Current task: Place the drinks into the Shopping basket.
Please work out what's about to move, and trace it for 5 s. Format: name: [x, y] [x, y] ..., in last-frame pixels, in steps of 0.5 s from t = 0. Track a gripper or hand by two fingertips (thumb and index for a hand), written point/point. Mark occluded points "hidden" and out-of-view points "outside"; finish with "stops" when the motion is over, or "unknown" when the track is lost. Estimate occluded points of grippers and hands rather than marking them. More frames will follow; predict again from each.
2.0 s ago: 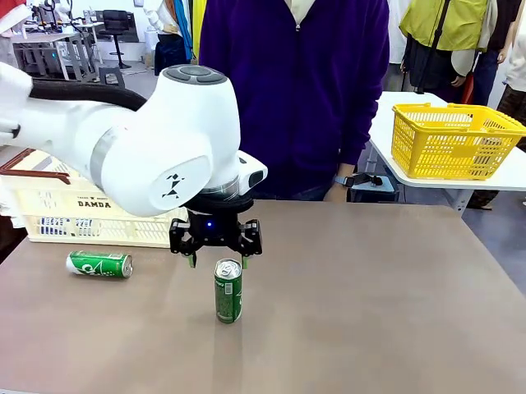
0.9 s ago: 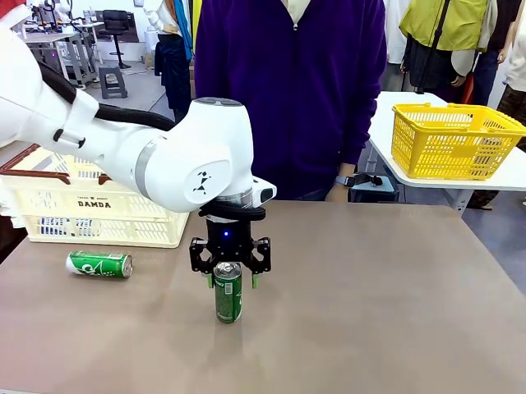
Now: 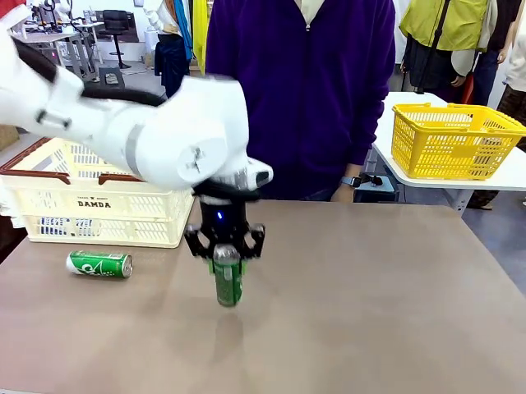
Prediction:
green soda can: [228, 276] [164, 142] [122, 146] [118, 134] [119, 126] [125, 147] [134, 190] [137, 200] stops
hand on the left: outside [237, 203]/[232, 213] [237, 203]/[231, 213] [237, 203]/[231, 213] [236, 202]/[231, 212] [236, 201]/[231, 211] [237, 200]/[232, 211] [237, 200]/[232, 210] [241, 199]/[236, 210] [245, 198]/[240, 209] [250, 198]/[244, 209]
hand on the right: [331, 204]/[338, 213] [331, 205]/[338, 214] [330, 205]/[337, 215] [330, 205]/[336, 215] [329, 205]/[336, 215] [328, 205]/[335, 214] [327, 204]/[334, 213] [326, 203]/[332, 213] [323, 202]/[330, 211] [320, 201]/[327, 209] [317, 199]/[325, 208]
robot's left gripper: [241, 269]/[214, 268] [159, 97]/[129, 100] [133, 138]/[106, 143] [130, 123]/[102, 127] [127, 111]/[101, 114] [135, 146]/[113, 147] [143, 182]/[122, 184] [145, 178]/[117, 180] [135, 134]/[98, 138] [87, 84]/[65, 108] [43, 183]/[48, 215]

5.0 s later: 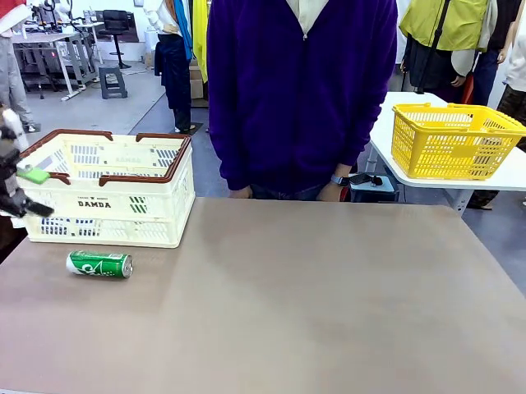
hand on the right: [317, 199]/[325, 208] [318, 198]/[325, 206] [322, 199]/[328, 206] [331, 201]/[337, 209] [340, 204]/[346, 212] [349, 204]/[355, 213] [343, 203]/[349, 212] [333, 202]/[339, 211] [329, 200]/[336, 209] stops
robot's left gripper: [43, 183]/[48, 215] [47, 178]/[53, 208] [46, 179]/[51, 209] [46, 189]/[49, 210] [17, 233]/[40, 218] [27, 251]/[62, 216] [16, 267]/[54, 233] [54, 227]/[77, 192] [60, 247]/[84, 215] [83, 262]/[105, 232] [96, 283]/[118, 253]

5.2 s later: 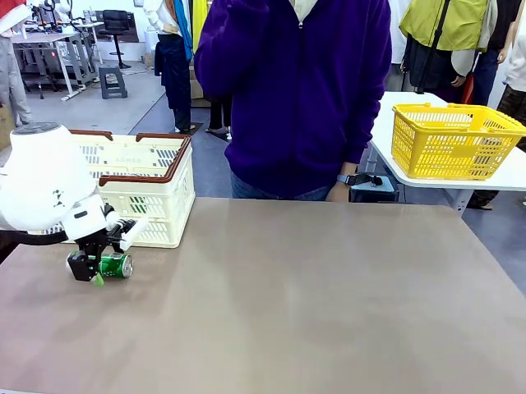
green soda can: [99, 264] [99, 264] [98, 267] [52, 242] [28, 209] [38, 165] [48, 122] [60, 126] [73, 142] [90, 164] [100, 193]
blue Pocari Sweat can: hidden hidden hidden hidden hidden hidden hidden [501, 84] [472, 141] [429, 255] [405, 322]
hand on the left: outside outside outside outside outside outside [298, 154]/[303, 165] [280, 175]/[282, 185] [263, 192]/[259, 199] [256, 190]/[254, 198] [254, 185]/[253, 193]
hand on the right: [326, 201]/[333, 210] [327, 201]/[334, 210] [328, 201]/[334, 211] [328, 201]/[335, 211] [349, 191]/[356, 201] [400, 167]/[408, 177] [451, 143]/[460, 153] [492, 101]/[495, 110] [468, 135]/[480, 145] [414, 250]/[452, 255] [385, 318]/[433, 321]
robot's left gripper: [96, 284]/[118, 254] [98, 284]/[116, 260] [101, 283]/[114, 266] [76, 267]/[92, 249] outside/[10, 228] [5, 250]/[27, 227] [36, 125]/[46, 110] [74, 146]/[80, 136] [76, 148]/[83, 137] [98, 178]/[106, 165] [102, 203]/[110, 190]

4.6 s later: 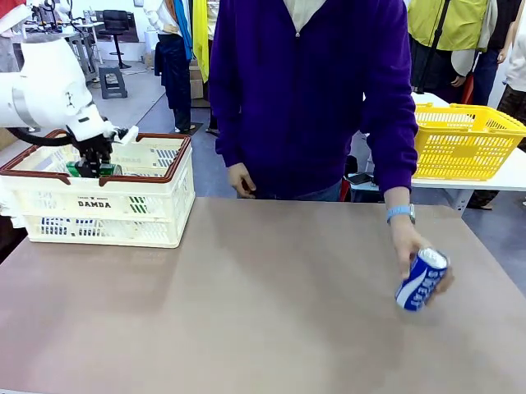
green soda can: [94, 172] [102, 198] [108, 210] [108, 210] hidden hidden hidden hidden hidden hidden hidden
blue Pocari Sweat can: [422, 280] [400, 332] stops
hand on the left: [255, 189]/[254, 197] [254, 184]/[253, 192] [246, 195]/[238, 198] [229, 200]/[224, 210] [219, 202]/[213, 212] [232, 202]/[225, 212] [244, 203]/[238, 212] [253, 203]/[247, 213] [250, 202]/[244, 212] [245, 203]/[240, 212] [242, 204]/[237, 214]
hand on the right: [405, 276]/[448, 279] [380, 328]/[430, 332] [361, 295]/[386, 301] [328, 201]/[334, 210] [319, 201]/[325, 209] [331, 203]/[338, 211] [344, 204]/[350, 213] [353, 205]/[358, 215] [348, 205]/[354, 215] [342, 205]/[348, 215] [337, 204]/[343, 214]
robot's left gripper: [98, 184]/[107, 171] [103, 207]/[112, 195] [107, 217]/[114, 206] [103, 209]/[112, 194] [79, 166]/[86, 146] [13, 153]/[35, 138] outside outside/[10, 142] outside/[1, 131] [14, 115]/[34, 144] [30, 151]/[41, 178]

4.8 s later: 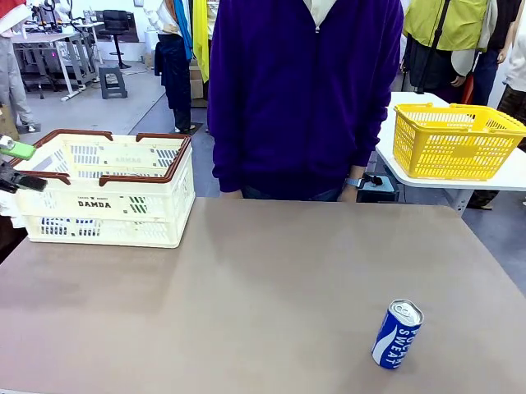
blue Pocari Sweat can: [397, 334] [397, 334] [397, 334] [397, 334] [397, 334] [397, 334] [397, 334] [397, 334] [397, 334] [397, 334] [362, 316]
robot's left gripper: [31, 155]/[42, 183] [29, 145]/[40, 173] stops
robot's right gripper: outside outside outside [479, 261]/[462, 238] [453, 322]/[428, 326] [456, 320]/[414, 328] [447, 323]/[399, 330] [426, 326]/[381, 330] [423, 334]/[379, 338] [414, 341]/[382, 344] [415, 342]/[389, 345]

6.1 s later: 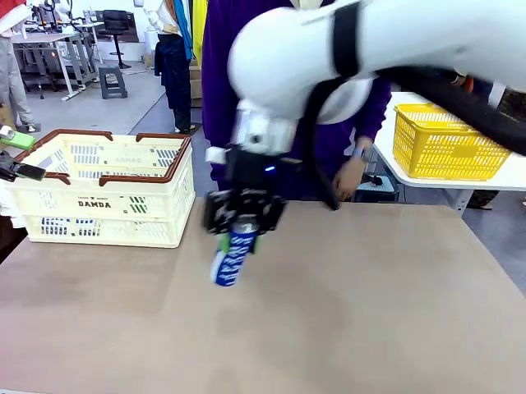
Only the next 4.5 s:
blue Pocari Sweat can: [234, 252] [229, 268] [224, 284] [219, 300] stops
hand on the left: outside outside outside outside [242, 197]/[234, 206] [243, 194]/[237, 201] [244, 191]/[240, 197] [245, 191]/[242, 197] [246, 190]/[243, 197] outside
hand on the right: [334, 189]/[339, 199] outside outside outside outside outside [349, 185]/[346, 192] [344, 191]/[345, 197] [342, 191]/[345, 197] [344, 181]/[346, 188]
robot's left gripper: [30, 146]/[41, 173] [31, 146]/[41, 173] [31, 146]/[41, 173] [31, 146]/[41, 173] [30, 146]/[41, 173] [30, 146]/[41, 173] [30, 146]/[41, 173] [30, 146]/[41, 173] [57, 127]/[51, 156] [212, 182]/[165, 183]
robot's right gripper: [252, 250]/[226, 251] [224, 289]/[198, 302] [227, 291]/[202, 305] [231, 279]/[190, 300] [288, 227]/[244, 231] [477, 240]/[465, 194] outside outside stops

